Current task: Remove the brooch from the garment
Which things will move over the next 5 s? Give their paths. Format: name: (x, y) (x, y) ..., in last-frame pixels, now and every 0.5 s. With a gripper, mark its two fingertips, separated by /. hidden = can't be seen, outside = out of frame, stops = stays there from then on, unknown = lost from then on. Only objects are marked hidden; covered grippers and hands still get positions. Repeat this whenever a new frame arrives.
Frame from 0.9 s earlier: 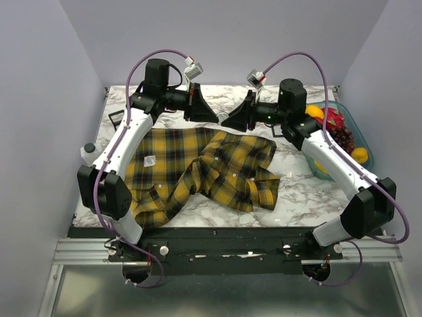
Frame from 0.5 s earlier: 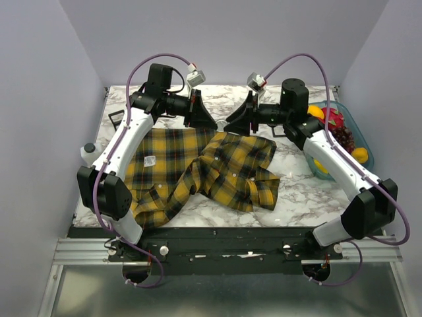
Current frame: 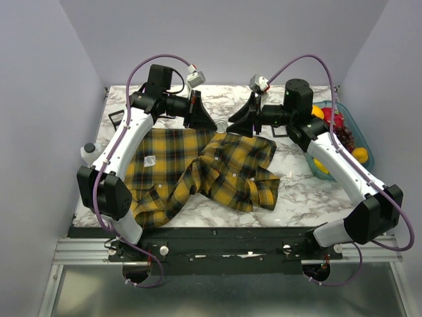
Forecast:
robot's right gripper: (226, 129)/(228, 121) (225, 128)/(226, 121) (224, 129)/(225, 122) (222, 127)/(223, 121) (221, 125)/(223, 120) (222, 122)/(224, 118) (232, 129)/(235, 118) (227, 129)/(228, 123) (229, 132)/(230, 122) (229, 133)/(229, 125) (228, 132)/(228, 130)

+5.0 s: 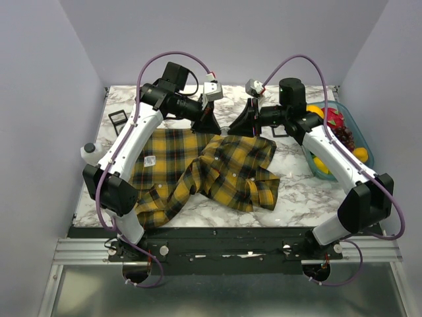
round silver brooch: (225, 131) (233, 130) hidden hidden hidden hidden hidden hidden hidden hidden hidden
robot's left gripper: (221, 132)/(221, 132) (208, 123)/(215, 133) (190, 144)/(204, 154) (188, 138)/(203, 149) (187, 138)/(202, 149) (187, 136)/(202, 148) (187, 136)/(202, 148) (187, 136)/(202, 147) (187, 136)/(202, 148) (188, 134)/(203, 145) (189, 133)/(204, 144)
robot's right gripper: (228, 132)/(228, 129) (236, 131)/(236, 131) (274, 121)/(274, 121) (286, 121)/(286, 121) (285, 125)/(285, 125) (282, 125)/(282, 125) (281, 126)/(281, 126) (282, 125)/(282, 125) (282, 123)/(282, 123) (282, 130)/(282, 126) (281, 132)/(283, 125)

